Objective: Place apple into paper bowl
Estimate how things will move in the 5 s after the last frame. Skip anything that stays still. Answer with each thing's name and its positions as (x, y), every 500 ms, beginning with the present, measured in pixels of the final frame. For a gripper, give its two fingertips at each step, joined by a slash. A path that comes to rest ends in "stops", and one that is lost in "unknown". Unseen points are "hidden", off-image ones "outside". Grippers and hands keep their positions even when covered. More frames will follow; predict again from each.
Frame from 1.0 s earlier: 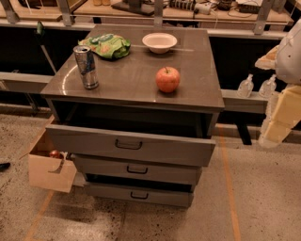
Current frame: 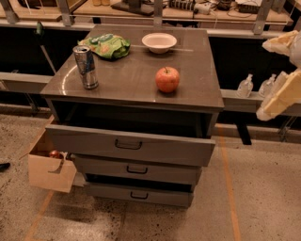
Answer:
red apple: (168, 80) (168, 80) (168, 80) (168, 80) (168, 80) (168, 80) (168, 80) (167, 77) (166, 70) (170, 44) (172, 29)
robot gripper: (261, 116)/(264, 45) (242, 103)/(250, 41) (222, 90)/(236, 38) (214, 92)/(232, 42) (198, 96)/(222, 53) (182, 98)/(204, 58) (172, 98)/(191, 62) (164, 89)/(178, 65) (159, 79)/(172, 61) (163, 54)/(176, 35) (163, 38)/(177, 22)

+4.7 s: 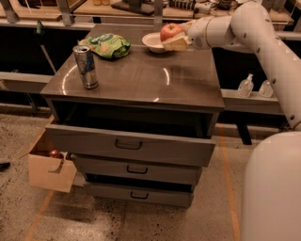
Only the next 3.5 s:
red apple: (172, 35) (171, 26) (171, 16) (165, 20) (163, 24) (160, 29) (158, 35) (156, 39)
robot gripper: (164, 45)/(178, 27) (162, 35)/(177, 20) (161, 25)/(175, 12) (155, 28)/(169, 16) (154, 31)/(168, 19) (156, 31)/(176, 18) (158, 31)/(184, 17) (159, 32)/(189, 16)

